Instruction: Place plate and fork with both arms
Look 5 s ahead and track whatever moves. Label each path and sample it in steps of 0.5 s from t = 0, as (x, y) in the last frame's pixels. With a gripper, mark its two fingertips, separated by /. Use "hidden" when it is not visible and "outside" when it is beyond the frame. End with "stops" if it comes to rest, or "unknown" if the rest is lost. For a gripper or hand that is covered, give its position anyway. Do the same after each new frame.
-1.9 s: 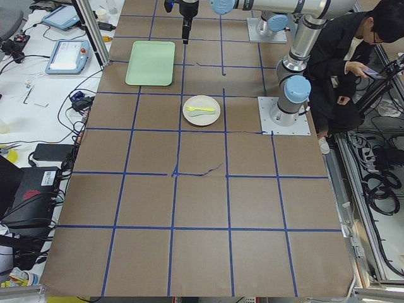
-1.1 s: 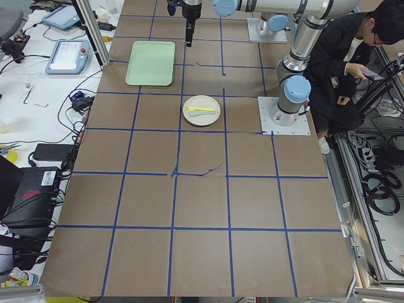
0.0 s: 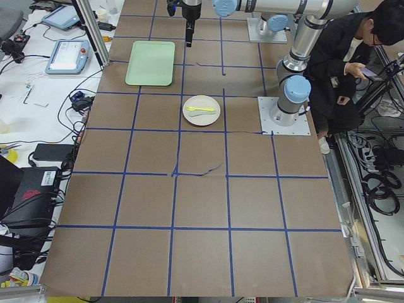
white round plate: (201, 110) (201, 110) (201, 110) (201, 110) (201, 110) (201, 109) (193, 98) (185, 86) (173, 76) (160, 66) (149, 59)
yellow plastic fork: (200, 109) (200, 109) (200, 109) (200, 109) (200, 109) (199, 108) (192, 96) (185, 84) hidden hidden hidden
pale green spoon: (201, 114) (201, 114) (201, 114) (201, 114) (201, 114) (201, 113) (193, 101) (186, 89) hidden hidden hidden
robot's left gripper: (189, 47)/(191, 34) (189, 47)/(190, 34) (188, 50)/(189, 37) (188, 89)/(189, 74) (197, 123)/(197, 109) (202, 132)/(202, 122) (200, 127)/(200, 126) (185, 104)/(185, 103) (159, 73)/(159, 72) (147, 70)/(147, 69) (149, 73)/(150, 67)

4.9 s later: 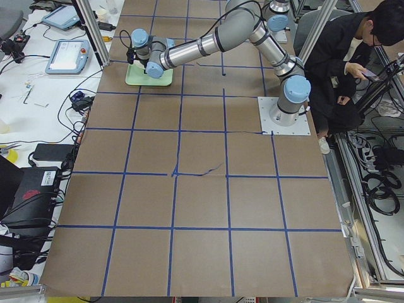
yellow plastic fork: hidden hidden (149, 57) (149, 57) (149, 57) (149, 57) (149, 57) (149, 57) (148, 52) (147, 48) (147, 45)
robot's left gripper: (149, 72)/(149, 69) (151, 66)/(153, 53) (171, 44)/(173, 31) (194, 47)/(194, 35) stops
robot's right gripper: outside outside outside outside (171, 1)/outside (155, 38)/(156, 28) (154, 54)/(155, 46) (153, 59)/(154, 52) (154, 60)/(155, 55) (153, 56)/(154, 54) (151, 45)/(151, 44)

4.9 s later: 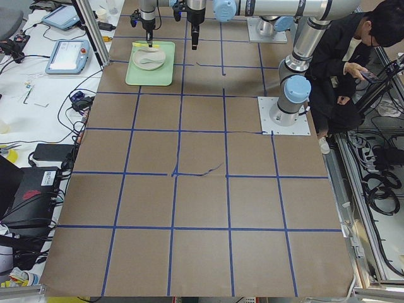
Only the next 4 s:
yellow plastic fork: (146, 45) (150, 43) (153, 42) (154, 44) stops
robot's right gripper: (151, 47)/(151, 46) (155, 41)/(155, 40) (158, 43)/(158, 42) (159, 45)/(160, 44) (160, 37)/(161, 28) (174, 11)/(175, 1) outside outside outside

